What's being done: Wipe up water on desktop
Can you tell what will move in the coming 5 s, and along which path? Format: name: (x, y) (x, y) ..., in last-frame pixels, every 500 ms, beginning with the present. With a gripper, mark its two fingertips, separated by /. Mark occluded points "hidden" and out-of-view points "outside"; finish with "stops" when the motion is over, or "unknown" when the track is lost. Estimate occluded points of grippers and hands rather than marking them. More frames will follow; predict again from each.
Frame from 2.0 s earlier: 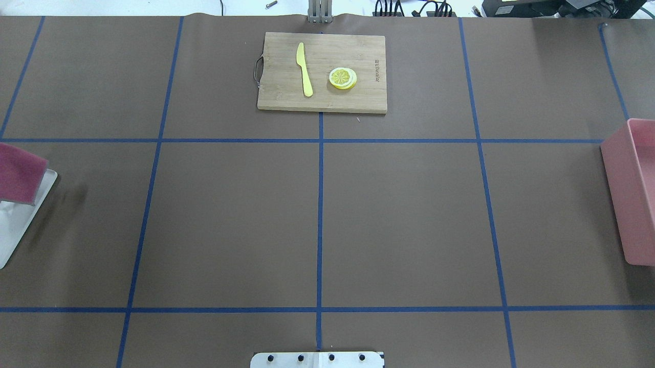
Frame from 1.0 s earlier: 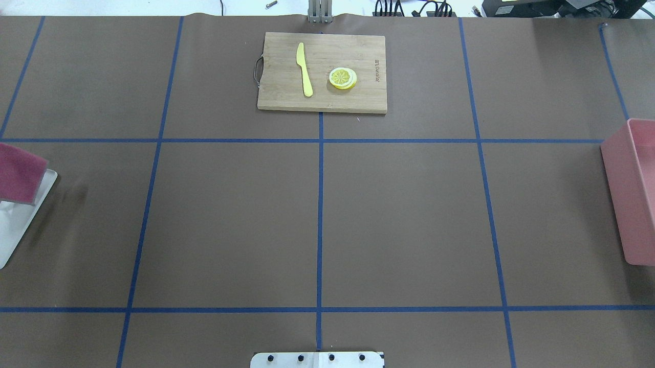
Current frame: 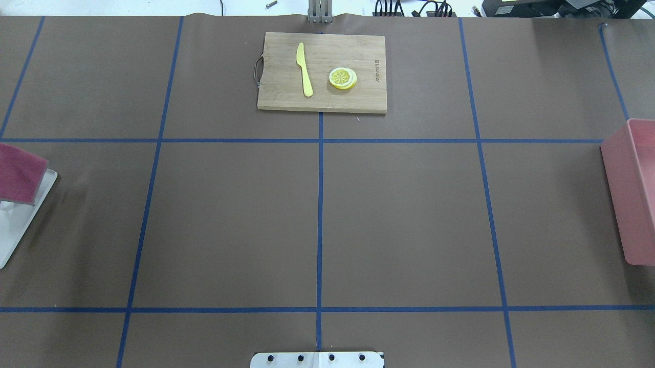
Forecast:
pink cloth: (18, 174) (18, 174) (18, 174) (18, 174) (18, 174) (18, 174) (18, 174) (18, 174) (19, 175) (20, 142) (32, 87)

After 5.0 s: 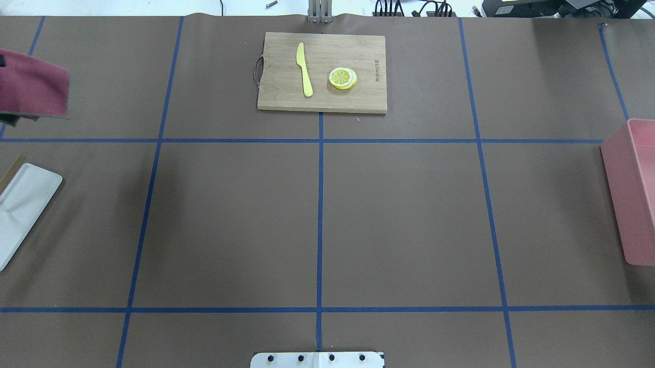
pink cloth: (32, 87) (104, 86) (178, 91) (247, 95) (297, 97) (331, 102) (351, 131) (352, 137) (349, 138) (345, 136) (340, 134)
robot's left gripper: outside (75, 60)/(76, 59) (161, 67)/(162, 66) (234, 70)/(235, 70) (281, 70)/(282, 69) (319, 76)/(319, 75) (341, 108)/(342, 107) (342, 113)/(342, 111) (338, 114)/(339, 113) (340, 111)/(341, 110) (331, 108)/(331, 107)
robot's right gripper: outside outside (617, 105)/(650, 91) (496, 111)/(532, 98) (400, 151)/(437, 130) (366, 167)/(401, 146) (360, 170)/(391, 152) (368, 164)/(376, 159) stops

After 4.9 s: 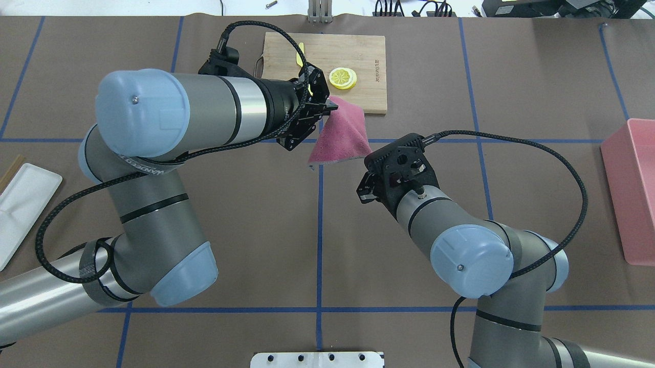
pink cloth: (342, 135) (340, 140) (366, 194) (381, 174) (396, 154) (412, 140) (440, 162) (425, 173) (392, 179) (360, 186) (375, 200)
robot's left gripper: (334, 109)/(335, 108) (322, 107)/(323, 104) (276, 120)/(300, 90) (201, 109)/(238, 94) (82, 82)/(127, 94) outside outside outside outside outside outside
robot's right gripper: (373, 162)/(373, 162) (374, 162)/(374, 162) (371, 157)/(371, 156) (379, 132)/(379, 132) (407, 97)/(407, 97) (436, 93)/(436, 93) (490, 124)/(491, 124) (495, 168)/(495, 168) (404, 190)/(404, 190) (314, 182)/(314, 182) (343, 224)/(343, 224)

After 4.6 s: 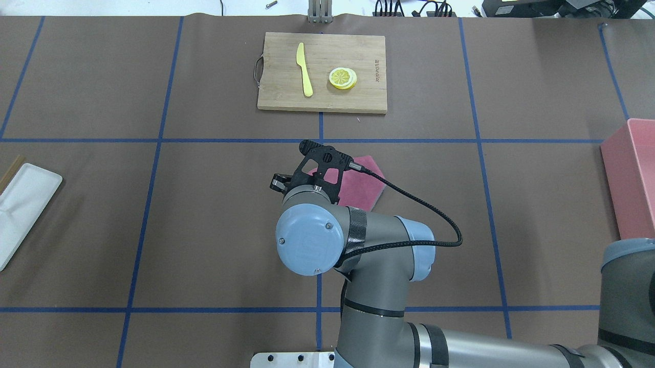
pink cloth: (355, 187) (378, 203) (401, 218) (429, 227) (427, 220) (401, 211) (393, 223) (413, 218) (421, 190) (429, 150) (471, 119)
robot's right gripper: (307, 185)/(307, 185) (354, 229)/(354, 229) (443, 239)/(443, 239) (504, 204)/(504, 204) (436, 169)/(436, 169) (359, 182)/(359, 182) (395, 220)/(395, 220) (465, 210)/(465, 210) (455, 157)/(455, 157) (460, 109)/(461, 109) (508, 78)/(508, 78)

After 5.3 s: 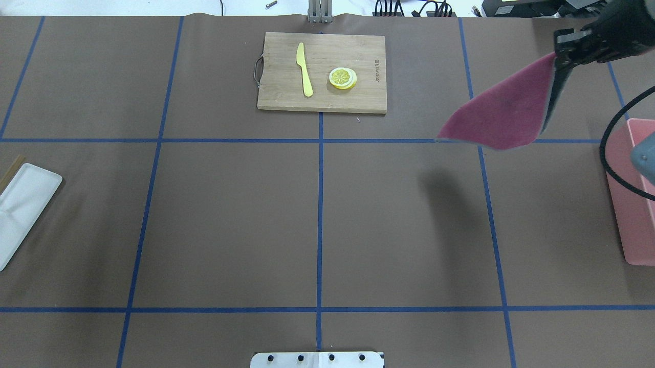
robot's right gripper: (564, 67)/(564, 67) outside outside outside outside outside outside outside outside outside outside

